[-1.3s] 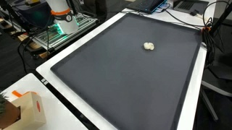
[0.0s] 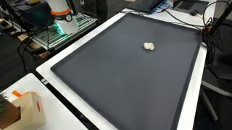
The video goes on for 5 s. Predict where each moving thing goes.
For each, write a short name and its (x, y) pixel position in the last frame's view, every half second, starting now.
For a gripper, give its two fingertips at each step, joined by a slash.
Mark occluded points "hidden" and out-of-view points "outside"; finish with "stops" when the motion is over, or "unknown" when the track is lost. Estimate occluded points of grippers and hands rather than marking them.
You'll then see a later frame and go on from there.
gripper: outside (139, 12)/(151, 2) (147, 29)/(159, 20) (140, 43)/(154, 37) (138, 47)/(153, 44) (140, 51)/(155, 47) (148, 49)/(160, 43) (154, 44)/(161, 36) (160, 41)/(160, 32) (158, 41)/(154, 32) (154, 42)/(146, 34)

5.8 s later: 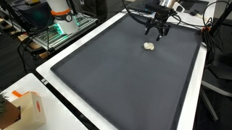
gripper: (157, 41)/(147, 35) (159, 41)/(149, 35) (161, 42)/(153, 35) (164, 38)/(160, 30) (160, 28)/(162, 21) (158, 27)/(161, 19) (155, 37)/(157, 29) (148, 45)/(152, 37) (145, 47)/(150, 40) (146, 47)/(147, 44) (147, 46)/(147, 45)

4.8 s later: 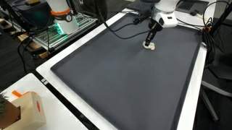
gripper: (147, 46)/(147, 45) (147, 46)/(147, 45) (147, 46)/(148, 44) (147, 46)/(151, 40) (152, 40)/(157, 33) (154, 31)/(164, 25) (147, 36)/(162, 30) (143, 42)/(159, 37) (140, 48)/(155, 44) stops

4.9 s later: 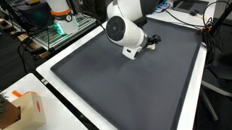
gripper: (141, 48)/(155, 43) (140, 46)/(154, 41) (141, 45)/(155, 40) (142, 44)/(156, 38) (145, 41)/(156, 36) (152, 39)/(158, 35) (159, 39)/(159, 38) (163, 38)/(159, 38) (162, 39)/(156, 39) (158, 41)/(154, 41) (155, 40)/(153, 41)

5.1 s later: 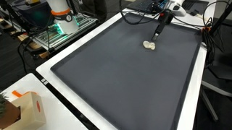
gripper: (154, 40)/(153, 41) (151, 39)/(153, 39) (153, 37)/(156, 36) (158, 31)/(164, 29) (163, 21)/(171, 18) (162, 20)/(171, 17) (153, 27)/(166, 25) (147, 35)/(161, 35) (143, 41)/(157, 42) (142, 42)/(156, 43) (145, 44)/(152, 44)

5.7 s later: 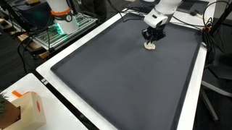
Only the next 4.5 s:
gripper: (148, 44)/(149, 44) (148, 44)/(149, 44) (145, 43)/(152, 44) (143, 40)/(157, 42) (147, 38)/(161, 37) (152, 40)/(165, 33) (148, 45)/(160, 33) (138, 47)/(150, 36) (136, 49)/(148, 39) (135, 48)/(148, 41)

